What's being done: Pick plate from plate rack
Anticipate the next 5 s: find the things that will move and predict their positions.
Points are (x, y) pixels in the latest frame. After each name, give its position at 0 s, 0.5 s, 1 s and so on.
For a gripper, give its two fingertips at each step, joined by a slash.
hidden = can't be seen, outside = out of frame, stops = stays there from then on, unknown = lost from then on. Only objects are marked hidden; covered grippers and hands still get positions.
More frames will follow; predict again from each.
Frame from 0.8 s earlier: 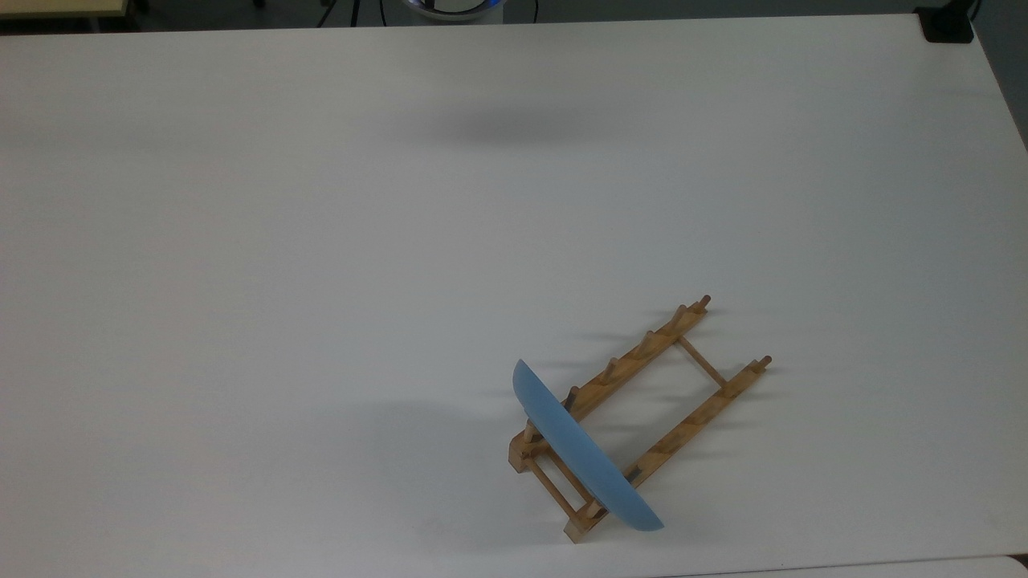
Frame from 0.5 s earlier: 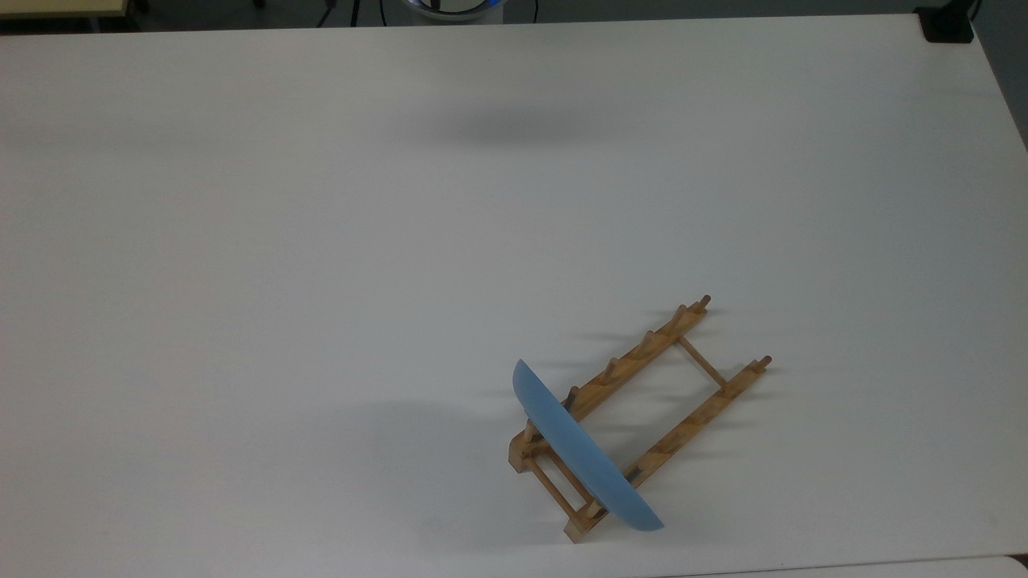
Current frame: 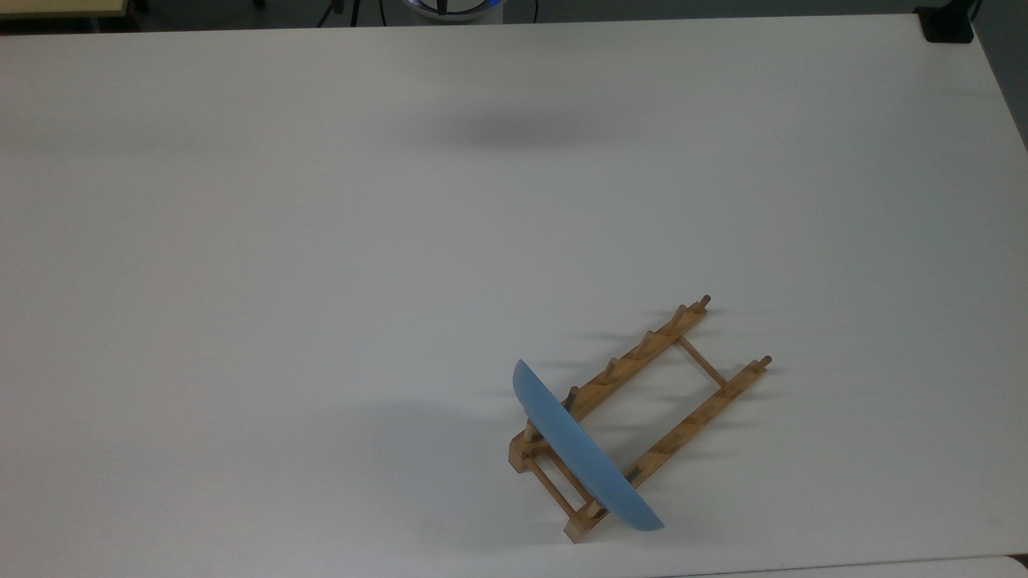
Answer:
blue plate: (586, 446) (586, 446) (586, 446) (586, 446) (586, 446) (586, 446) (586, 446) (586, 446) (591, 455) (591, 448) (536, 395)
gripper: (345, 8)/(440, 10) (343, 15)/(437, 10) (305, 34)/(409, 26) (336, 124)/(454, 120) (425, 247)/(533, 252) (467, 318)/(563, 329) (481, 364)/(574, 381) (499, 392)/(554, 402) (523, 400)/(531, 402) (521, 388)/(529, 390) (452, 317)/(461, 320)

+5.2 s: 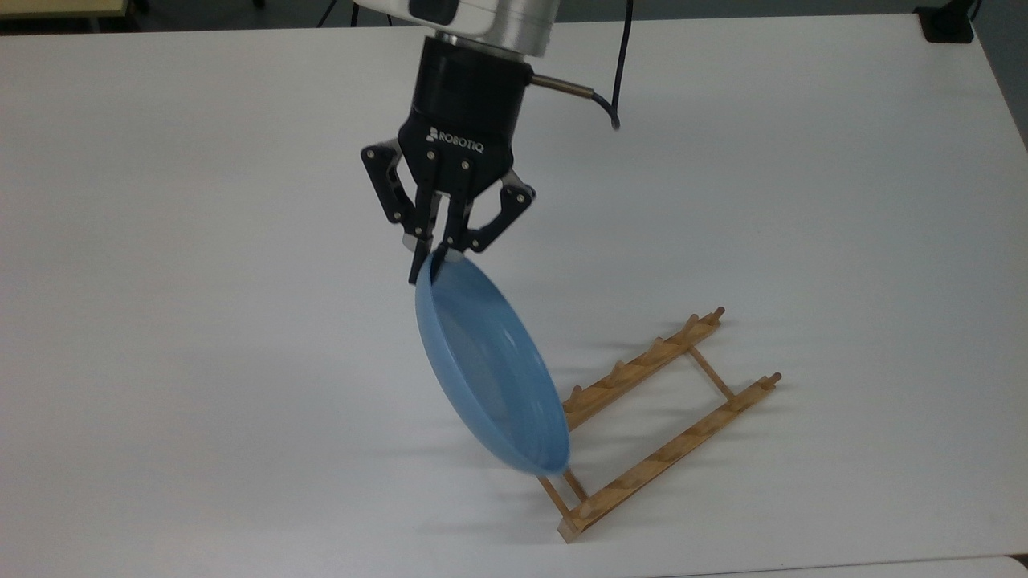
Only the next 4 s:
blue plate: (491, 361) (468, 178) (475, 132) (470, 161) (455, 182) (451, 188) stops
gripper: (416, 280)/(425, 283) (389, 131)/(398, 132) (403, 106)/(410, 105) (405, 162)/(411, 160) (383, 187)/(388, 186) (365, 196)/(383, 193) (309, 136)/(381, 124) (355, 20)/(438, 29) (369, 9)/(458, 22)

